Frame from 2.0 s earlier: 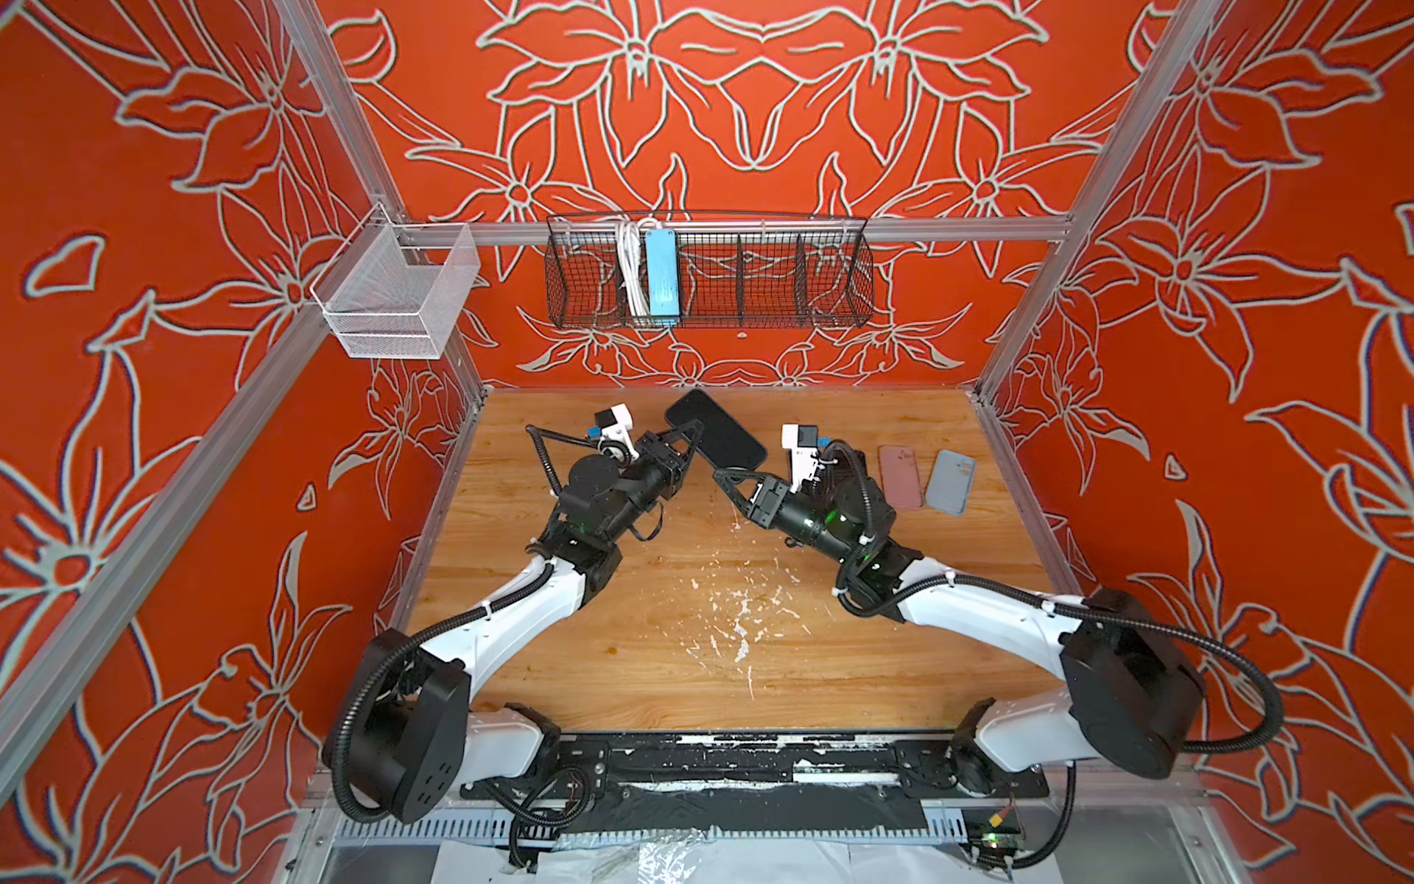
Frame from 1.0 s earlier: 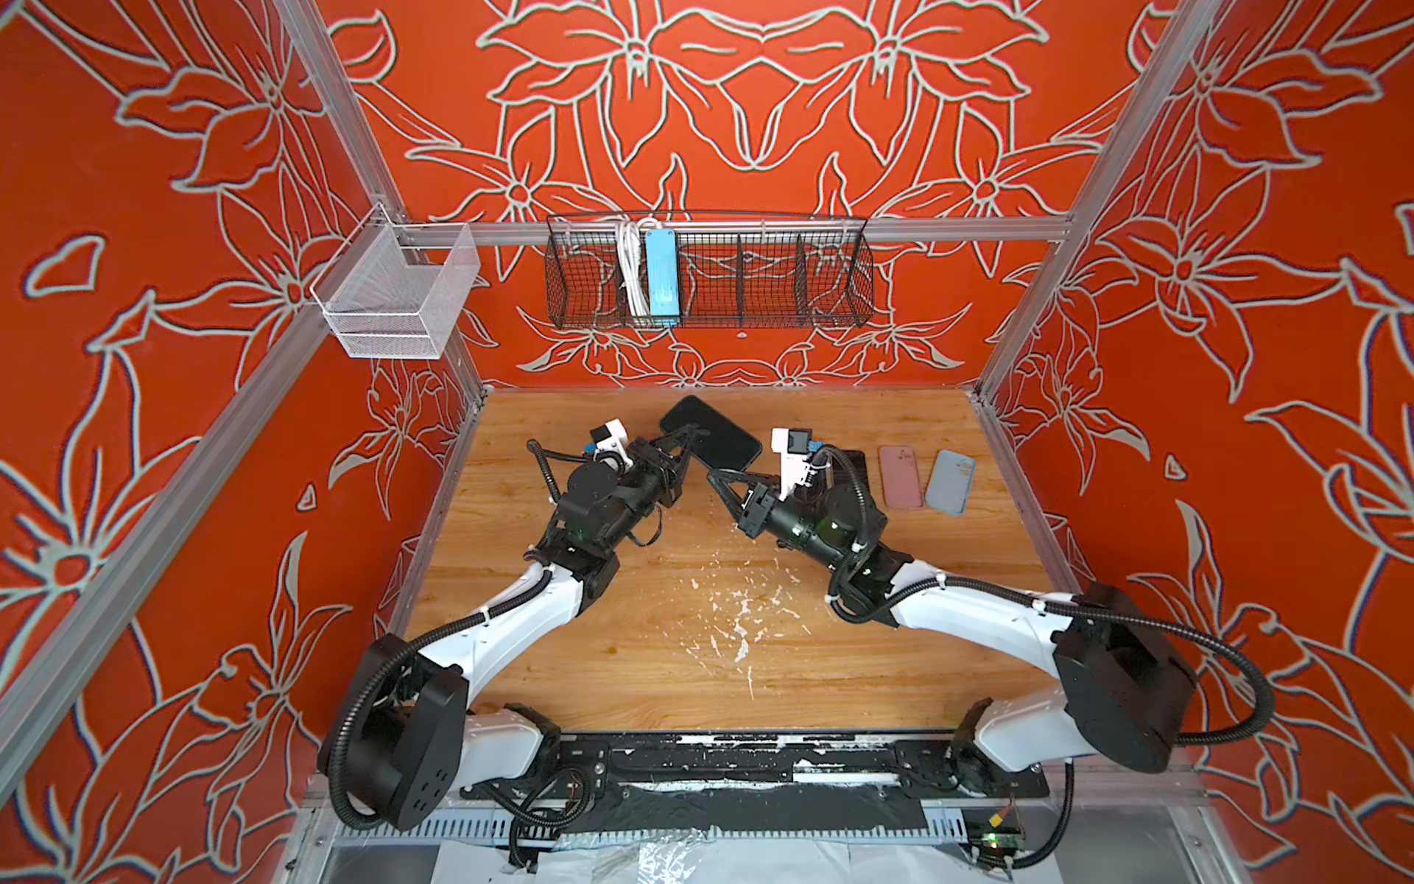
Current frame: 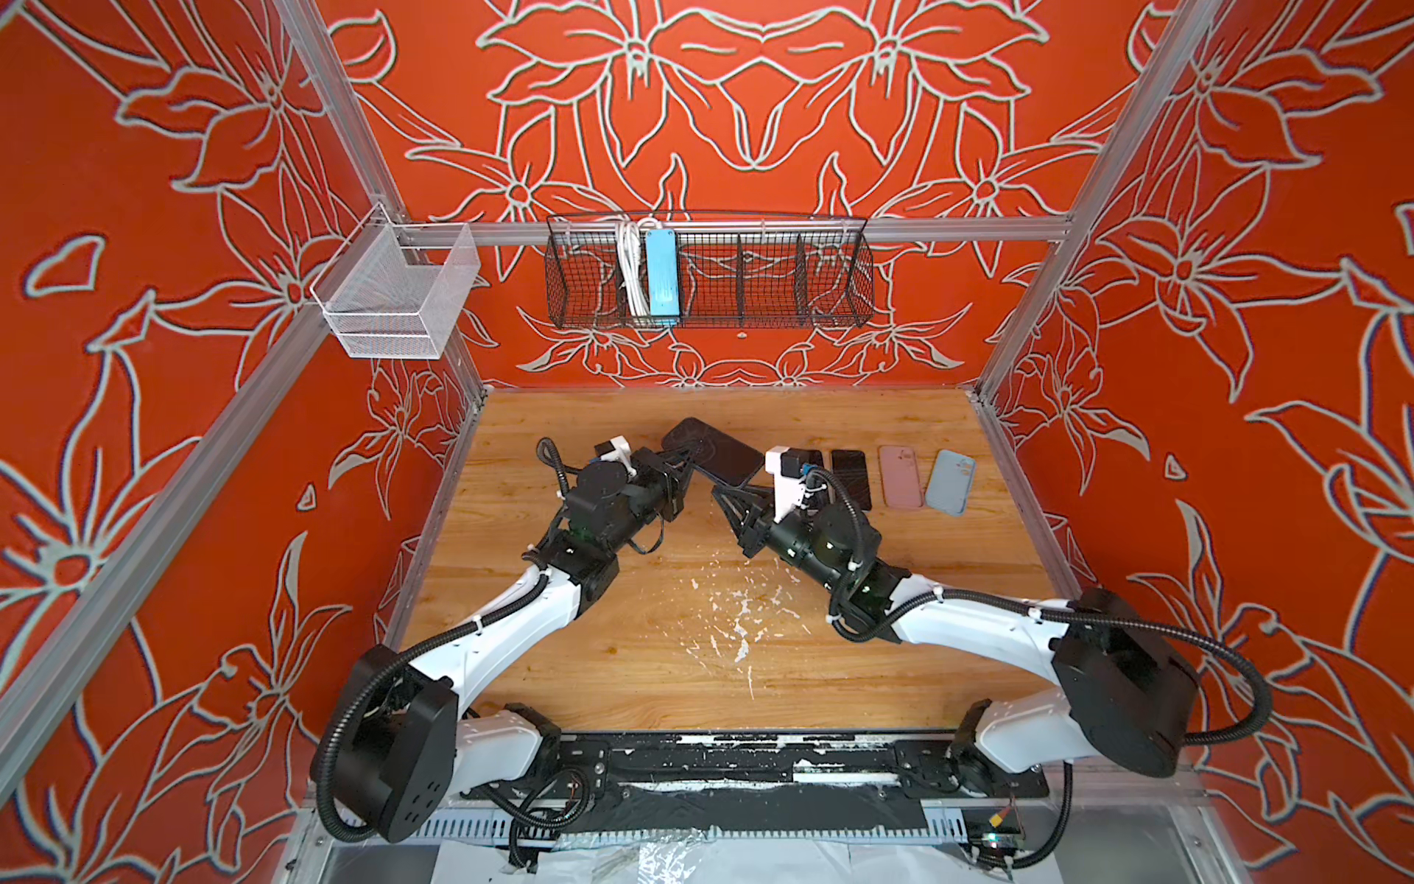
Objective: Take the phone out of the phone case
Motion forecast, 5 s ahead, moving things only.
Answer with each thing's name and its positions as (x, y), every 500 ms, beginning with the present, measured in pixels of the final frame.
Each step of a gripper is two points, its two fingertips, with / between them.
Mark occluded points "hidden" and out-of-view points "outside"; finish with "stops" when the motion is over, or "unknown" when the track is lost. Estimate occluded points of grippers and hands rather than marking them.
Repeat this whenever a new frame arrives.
black smartphone: (714, 453) (707, 431) (700, 409) (709, 446) (712, 449) (715, 452) (716, 457) (716, 460) (717, 461) (724, 459) (730, 453)
black phone case: (714, 453) (707, 431) (700, 409) (709, 446) (712, 449) (715, 452) (716, 457) (716, 460) (717, 461) (724, 459) (730, 453)
left gripper: (692, 451)/(694, 462) (688, 423)/(689, 434) (685, 396)/(685, 407) (711, 427)/(707, 433) (713, 429)/(709, 436) (715, 432)/(711, 439) (717, 436)/(713, 442) (718, 438)/(714, 445) (720, 438)/(715, 445) (728, 430)/(723, 437) (733, 426)/(729, 434)
right gripper: (725, 486)/(714, 491) (756, 481)/(739, 491) (787, 475)/(764, 491) (780, 457)/(762, 493) (763, 477)/(749, 510) (747, 496)/(735, 528) (738, 504)/(729, 527) (735, 510)/(729, 524) (733, 515)/(726, 526) (736, 513)/(729, 526) (760, 492)/(752, 514)

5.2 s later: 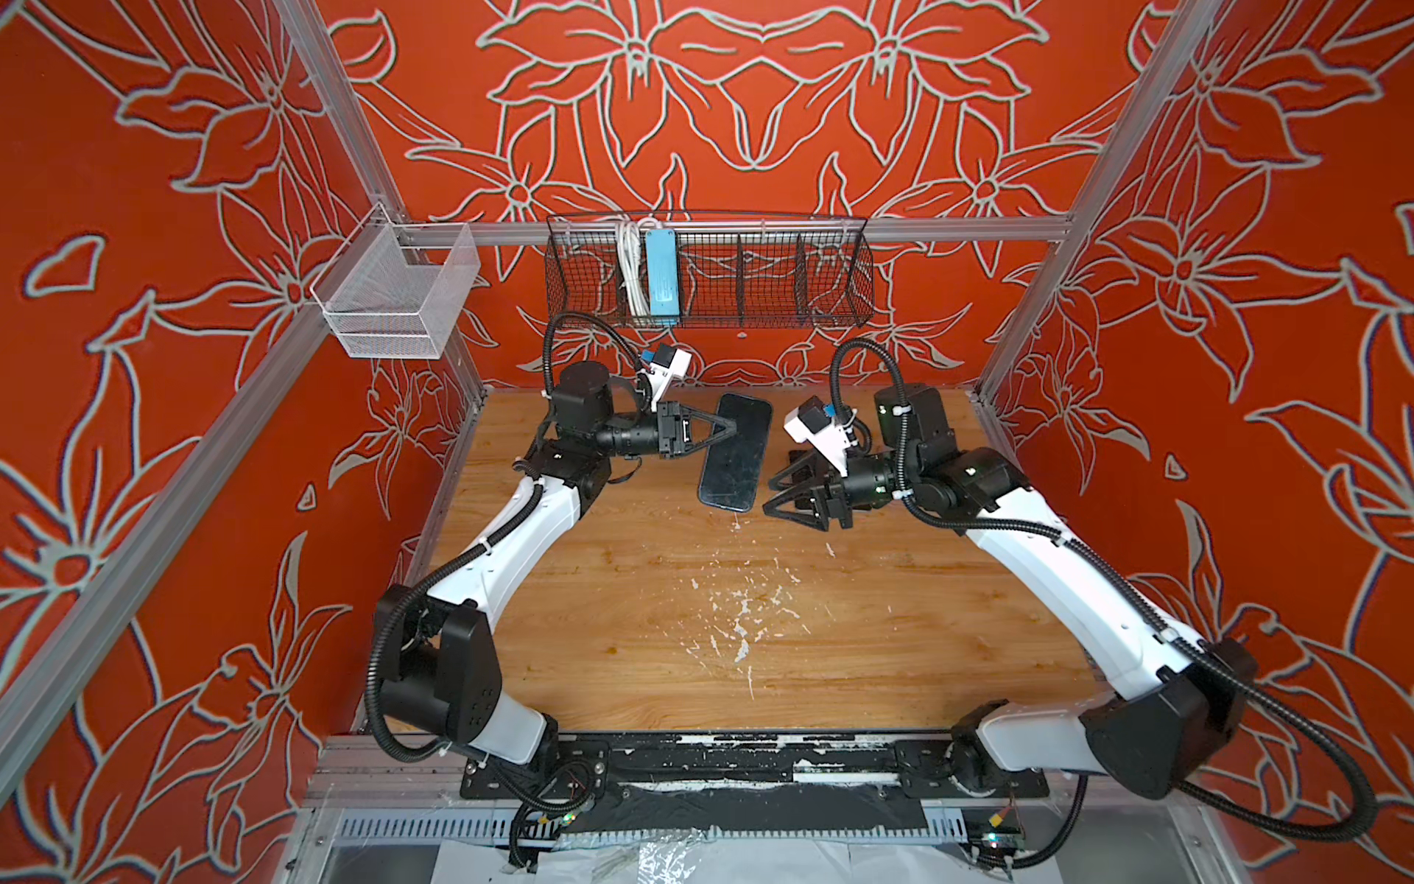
black smartphone: (734, 451) (732, 453) (729, 453) (725, 455) (728, 454) (713, 434) (694, 442) stops
black phone case: (734, 451) (732, 453) (729, 453) (725, 455) (728, 454) (713, 434) (694, 442) stops
left gripper: (736, 424)/(731, 433) (734, 424)/(730, 433) (731, 424)/(727, 433) (729, 422)/(725, 431) (732, 419)/(728, 430) (710, 406)/(706, 417) (678, 419)/(678, 430) stops
right gripper: (771, 482)/(762, 508) (753, 496)/(748, 518) (736, 504)/(729, 519) (731, 511)/(725, 524) (740, 509)/(731, 521) (767, 491)/(760, 516) (755, 496)/(748, 517) (725, 491)/(720, 504) (712, 484)/(706, 494) (716, 477)/(708, 487) (729, 468)/(721, 480)

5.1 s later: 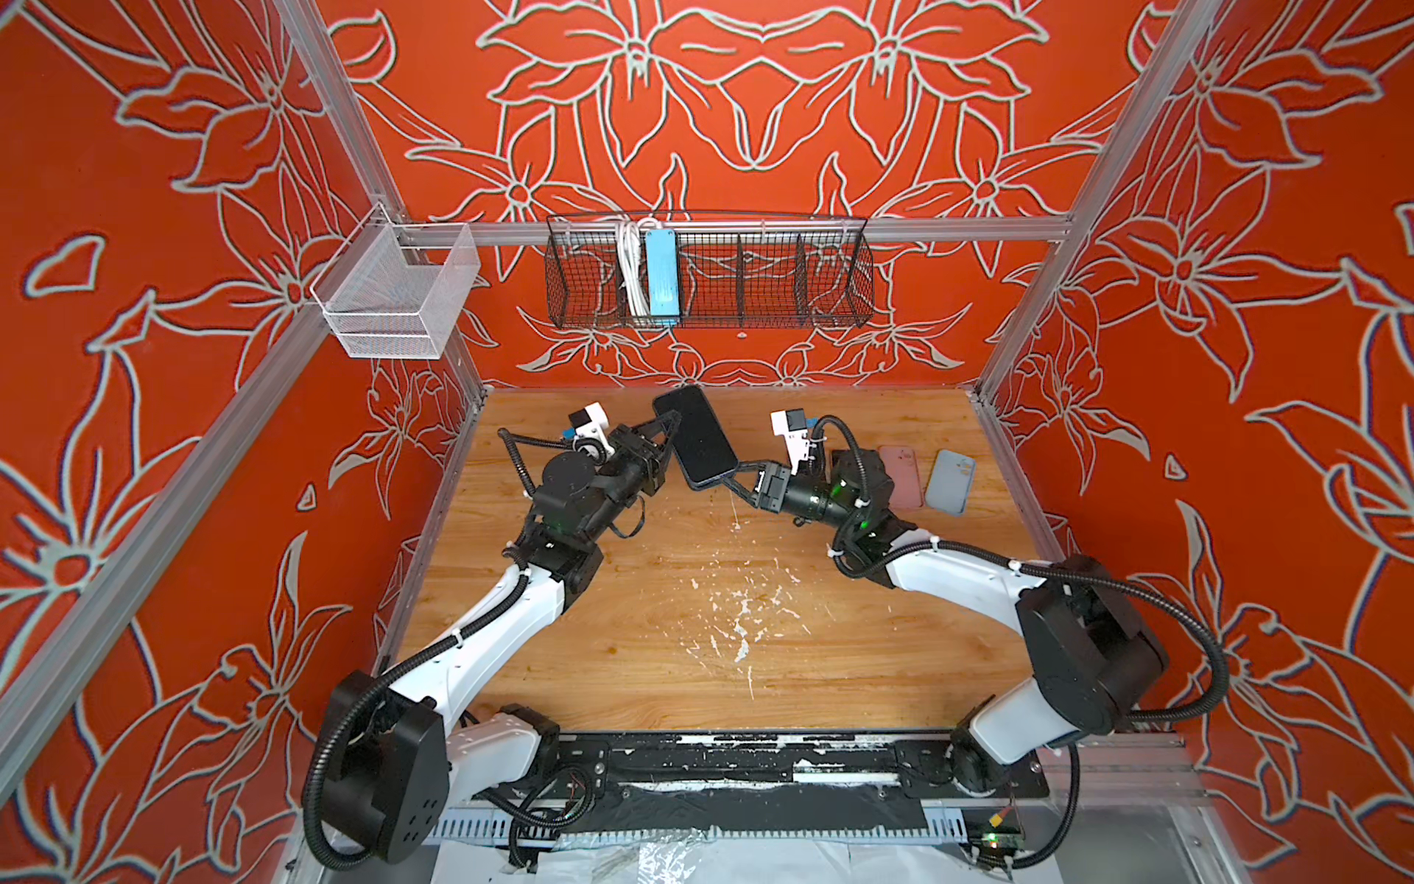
black smartphone: (696, 435) (700, 440) (707, 438) (712, 438) (715, 439) (724, 436) (731, 431) (731, 431) (723, 435) stops
black phone case: (696, 435) (700, 440) (707, 438) (712, 439) (715, 441) (724, 438) (731, 433) (731, 435) (723, 440) (724, 443) (726, 452)
left gripper: (678, 413)/(678, 427) (683, 418)/(683, 429) (692, 413)/(692, 427) (698, 412)/(699, 427) (698, 407)/(700, 430) (695, 407)/(695, 433) (694, 421)/(689, 458) (707, 441)/(703, 493) (720, 438)/(720, 490) (723, 450)/(722, 486) (726, 457)/(725, 477)
right gripper: (731, 466)/(722, 480) (738, 455)/(736, 480) (742, 454)/(739, 480) (747, 458)/(742, 482) (747, 459)/(743, 481) (752, 455)/(748, 475) (758, 452)/(753, 472) (756, 453)/(753, 473) (749, 460)/(747, 480) stops

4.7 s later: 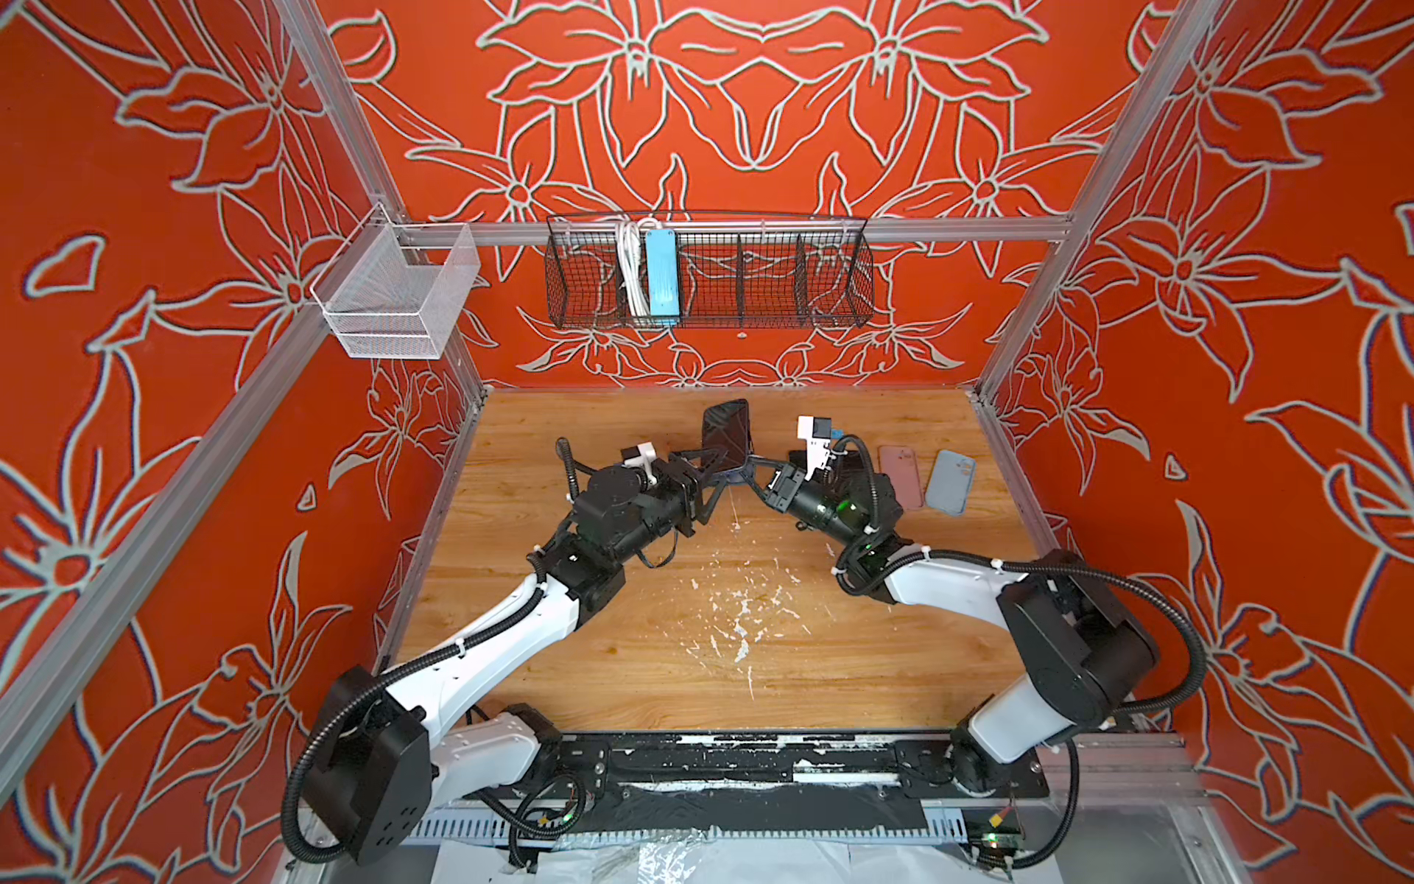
black smartphone: (725, 438) (727, 449) (727, 440) (731, 440) (716, 435) (725, 415) (751, 420) (749, 424) (751, 420) (754, 455) (758, 471)
black phone case: (725, 444) (727, 457) (727, 451) (731, 455) (762, 453) (840, 469) (906, 533) (908, 559) stops
left gripper: (725, 455)/(722, 484) (727, 457)/(727, 473) (727, 464)/(727, 475) (727, 464)/(727, 475) (711, 462)/(711, 475) (727, 442)/(725, 455) (745, 446)/(745, 460) (740, 451)/(740, 462) (745, 446)/(745, 457) (751, 473)/(751, 484) (756, 488)/(756, 499)
right gripper: (749, 460)/(745, 480) (742, 466)/(738, 482) (747, 466)/(740, 482) (749, 475)/(740, 482) (780, 473)/(775, 484) (859, 493)/(853, 504) (932, 546)/(926, 557) (935, 570)/(930, 581) (939, 568)/(937, 581) (944, 560)/(948, 578) (944, 556)/(951, 575)

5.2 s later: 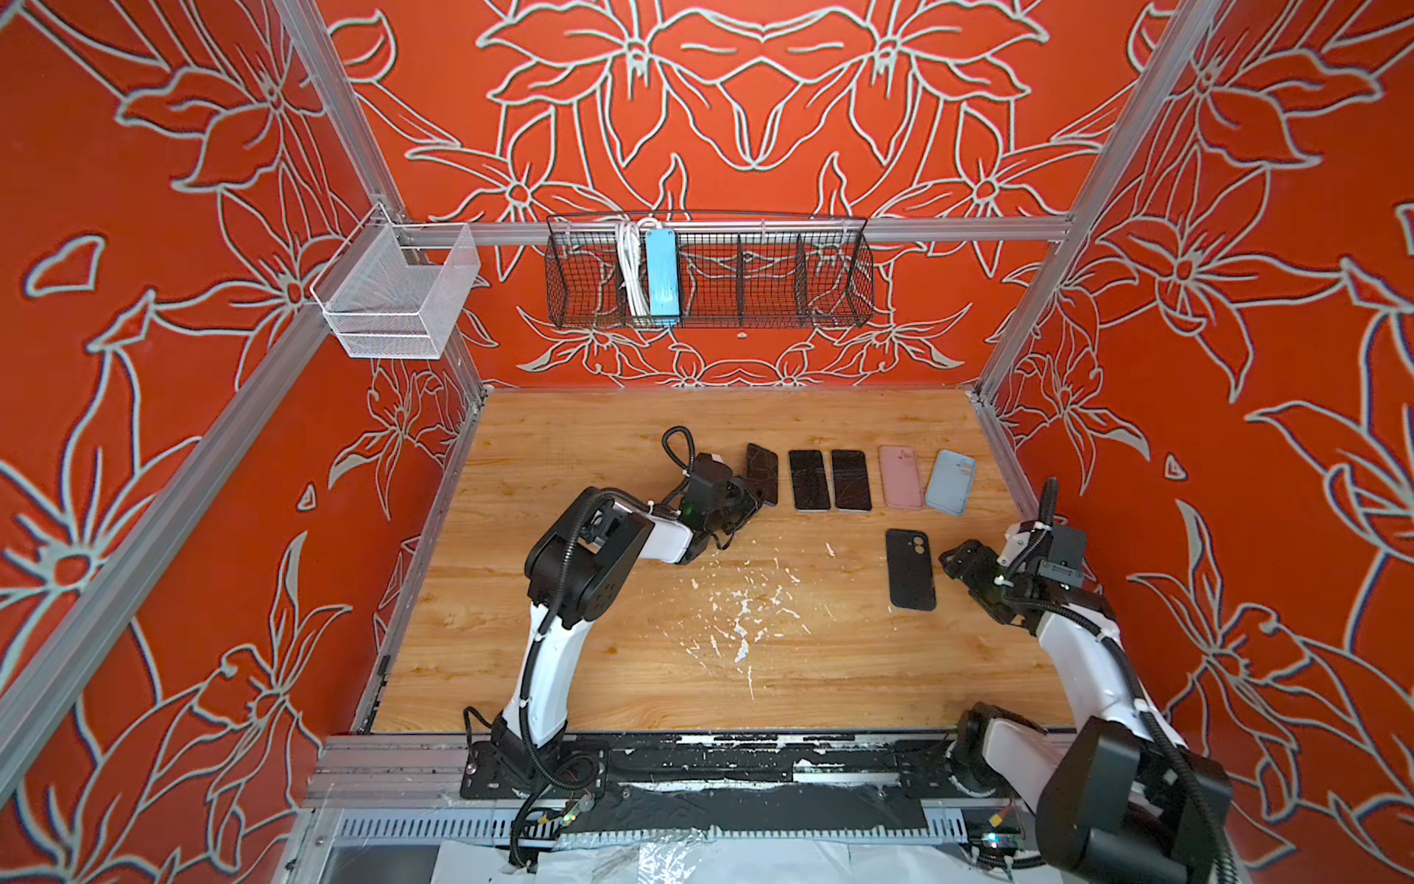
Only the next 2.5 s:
left gripper: (758, 491)/(758, 502) (757, 490)/(764, 507) (747, 483)/(758, 508) (688, 491)/(697, 522) (581, 522)/(590, 552) (579, 522)/(588, 552)
right gripper: (943, 555)/(950, 575) (943, 553)/(949, 573) (942, 541)/(948, 561) (928, 521)/(931, 545) (891, 510)/(890, 539) (881, 528)/(881, 559)

